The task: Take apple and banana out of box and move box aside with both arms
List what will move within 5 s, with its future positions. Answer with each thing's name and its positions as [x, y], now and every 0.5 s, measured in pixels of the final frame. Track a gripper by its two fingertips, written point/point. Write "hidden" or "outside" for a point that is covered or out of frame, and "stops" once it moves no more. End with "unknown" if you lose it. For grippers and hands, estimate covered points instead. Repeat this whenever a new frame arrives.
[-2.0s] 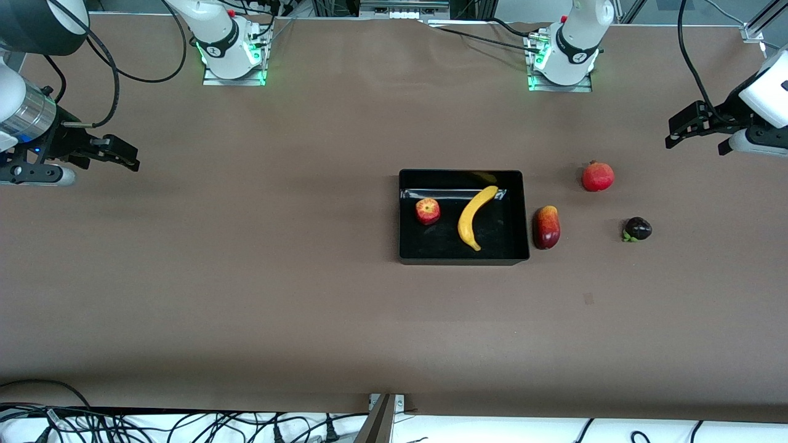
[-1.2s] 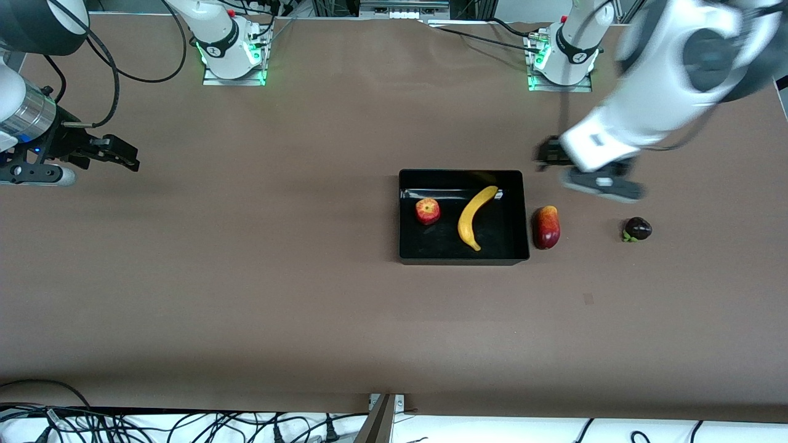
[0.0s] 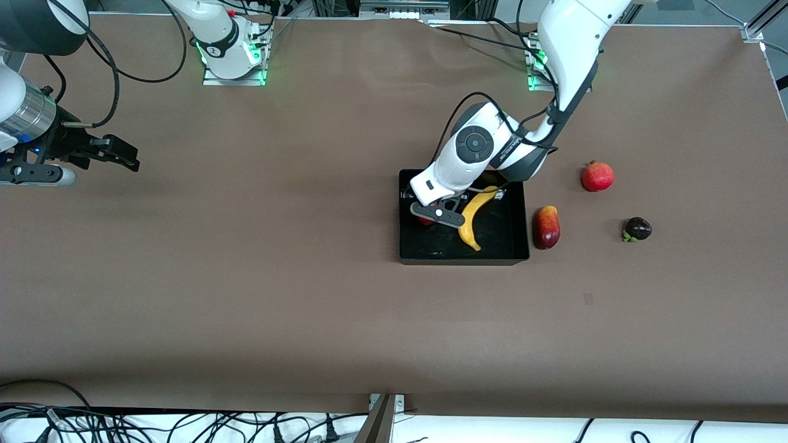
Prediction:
small red-yellow apple: [427, 210] hidden [446, 219] [517, 231] [577, 231] stops
robot's left gripper: [415, 197]/[446, 207] [414, 202]/[440, 211] [421, 211]/[443, 218] [518, 221]/[542, 230] [571, 222]/[593, 233] [562, 224]/[582, 234] [562, 221]/[591, 237] [515, 193]/[545, 214] [476, 197]/[502, 219] [472, 199]/[498, 219] [469, 199]/[494, 218]

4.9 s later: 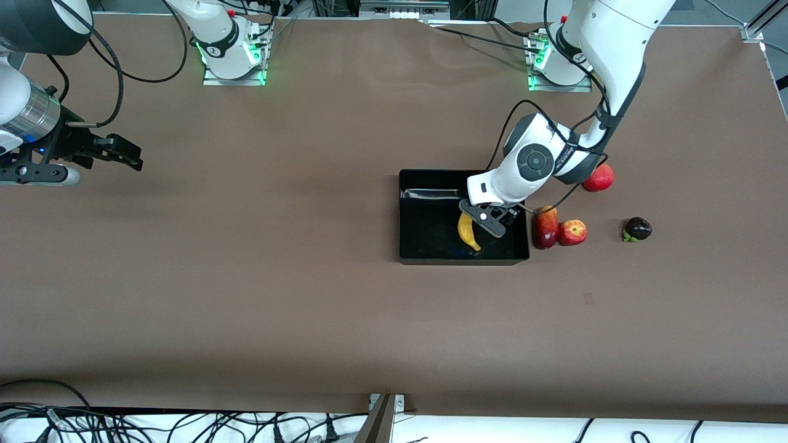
yellow banana: [474, 217] [475, 219] [481, 224] [500, 218] [574, 235] [614, 263] [598, 274] stops
robot's left gripper: [470, 199]/[495, 218] [471, 202]/[487, 214] [475, 208]/[484, 215] [492, 198]/[503, 205] [564, 210]/[576, 218] [607, 248]/[617, 256] [590, 257]/[601, 266] [627, 238]/[662, 263] [661, 138]/[711, 150] [654, 133]/[703, 140] [658, 132]/[707, 137]
robot's right gripper: [93, 164]/[138, 166] [93, 164]/[138, 166] [93, 164]/[138, 166] [94, 164]/[139, 166] [95, 164]/[140, 166] [107, 166]/[150, 166] [106, 149]/[150, 148] stops

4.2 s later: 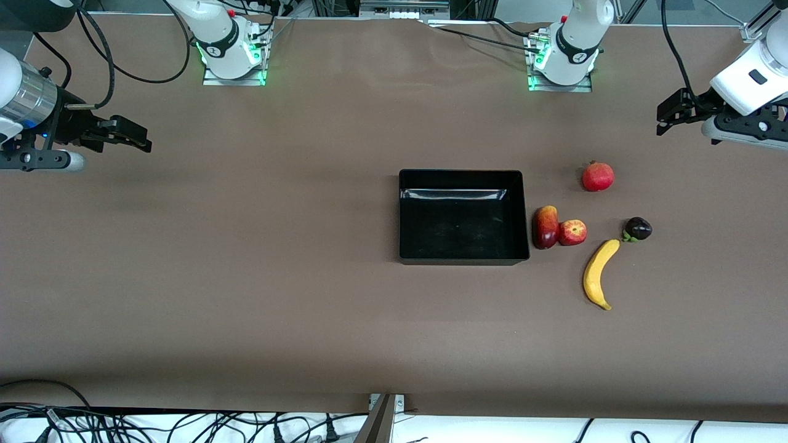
black rectangular box: [463, 217] [463, 217] [463, 217] [463, 217] [463, 217] [444, 218] [415, 220] [335, 225] [240, 221] [225, 206] [232, 204]
robot's left gripper: [660, 131]/[710, 140] [654, 133]/[702, 139] [665, 133]/[715, 138] [672, 135]/[723, 140] [681, 136]/[732, 140] stops
robot's right gripper: [104, 148]/[148, 148] [104, 148]/[148, 148] [122, 153]/[165, 152] [259, 188]/[298, 187] [377, 208]/[410, 208] [392, 211]/[409, 210] [386, 216]/[388, 216] [258, 220]/[260, 220] [162, 216]/[164, 216] [168, 199]/[169, 199] [140, 192]/[164, 192]

